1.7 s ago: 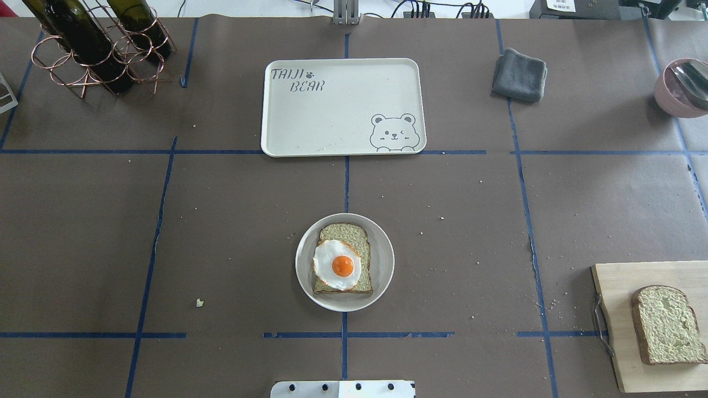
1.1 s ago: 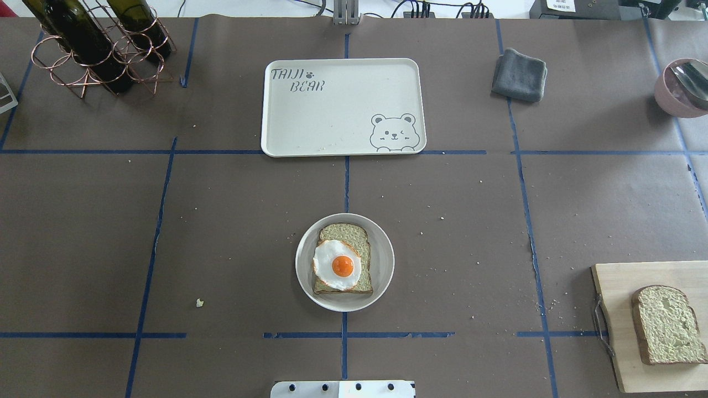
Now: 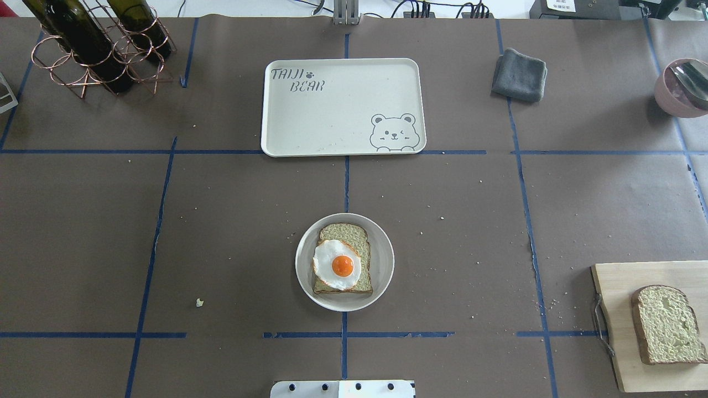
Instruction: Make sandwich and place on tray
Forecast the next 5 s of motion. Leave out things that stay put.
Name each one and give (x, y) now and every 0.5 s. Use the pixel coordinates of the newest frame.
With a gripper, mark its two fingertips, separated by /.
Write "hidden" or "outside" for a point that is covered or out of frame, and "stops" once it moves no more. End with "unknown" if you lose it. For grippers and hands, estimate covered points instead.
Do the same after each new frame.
robot's left gripper: outside (27, 92)/(64, 107) (50, 90)/(87, 101) (62, 92)/(99, 100) stops
robot's right gripper: outside outside (683, 237)/outside (679, 287)/outside (681, 306)/outside (680, 321)/outside (681, 327)/outside (684, 331)/(704, 330) (683, 333)/(702, 332) (687, 332)/(692, 332) (681, 323)/(684, 322)

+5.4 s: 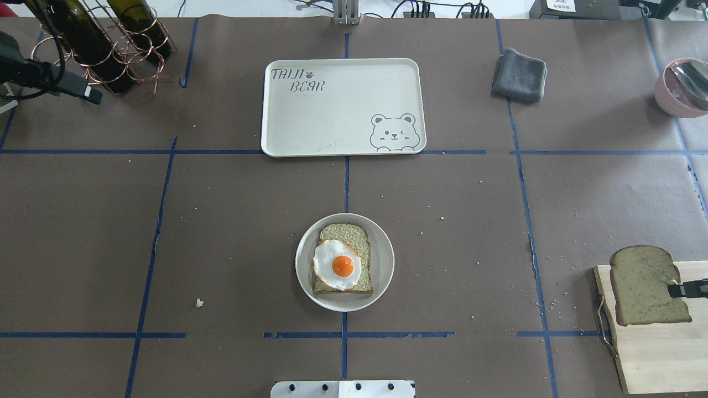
plain bread slice: (648, 286) (578, 220) (481, 195) (392, 221) (357, 237) (348, 247) (342, 253) stops
robot's left gripper: (62, 92)/(99, 99) (62, 93)/(99, 100) (62, 94)/(99, 101) (61, 95)/(98, 102) (60, 95)/(97, 102) (60, 96)/(97, 103) (63, 97)/(100, 104) (117, 127)/(155, 129) (212, 192)/(252, 188) (258, 228)/(291, 224) (277, 255)/(304, 252)
robot's right gripper: (664, 284)/(666, 284) (601, 225)/(603, 226) (497, 197)/(499, 197) (402, 233)/(405, 233) (368, 249)/(371, 249) (361, 257)/(365, 258) (349, 242)/(384, 249) (385, 201)/(428, 211) (447, 174)/(491, 175) (475, 162)/(519, 162) (481, 155)/(525, 155)

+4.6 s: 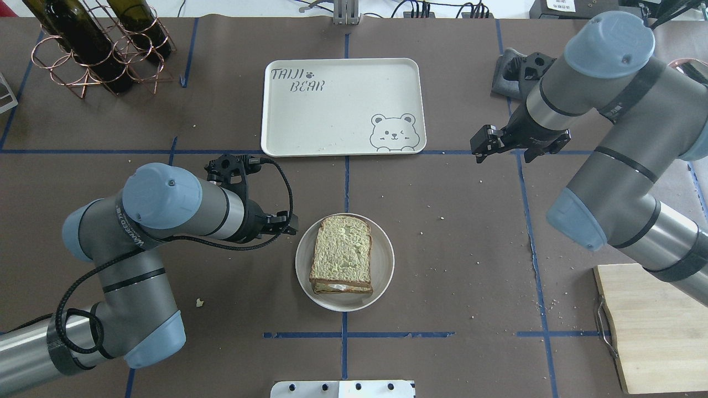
plain bread slice: (342, 253) (342, 253) (342, 253) (342, 253) (342, 253) (345, 243) (351, 202) (339, 130) (330, 83) stops
round white plate: (344, 262) (344, 262) (344, 262) (344, 262) (345, 262) (348, 252) (354, 214) (345, 139) (336, 92) stops
bread slice with fried egg: (343, 260) (343, 260) (343, 260) (343, 260) (344, 260) (347, 251) (355, 216) (344, 143) (336, 96) stops
robot's left gripper: (262, 233)/(294, 230) (281, 260)/(306, 257) (289, 263)/(309, 261) (296, 263)/(305, 262) (298, 263)/(306, 263) (307, 257)/(309, 257) (311, 214)/(312, 213) (315, 163)/(316, 161) (306, 120)/(307, 119) (310, 117)/(311, 115) (288, 132)/(304, 114)
robot's right gripper: (477, 160)/(521, 160) (481, 155)/(525, 155) (480, 153)/(524, 153) (480, 152)/(524, 152) (481, 151)/(525, 151) (482, 150)/(526, 150) (508, 142)/(551, 140) (567, 128)/(610, 122) (614, 116)/(655, 110) (623, 113)/(664, 107) (626, 111)/(666, 106)

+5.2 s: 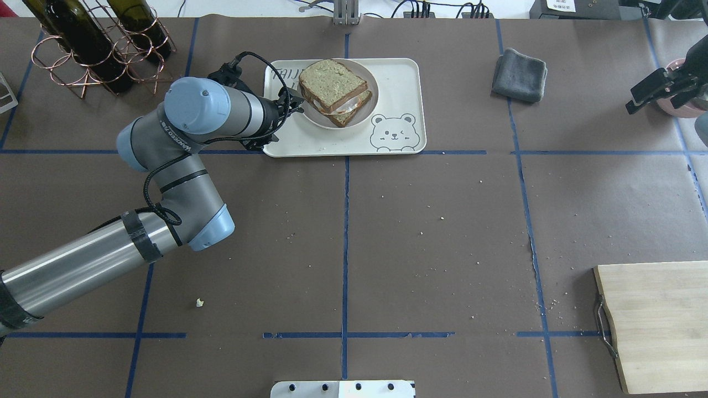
robot's left gripper: (276, 135)/(298, 112) (210, 124)/(248, 109) (109, 113)/(156, 115) outside/(10, 119) outside outside outside stops
robot's right gripper: (627, 111)/(667, 106) (649, 109)/(690, 103) (706, 106)/outside outside outside outside outside outside outside stops

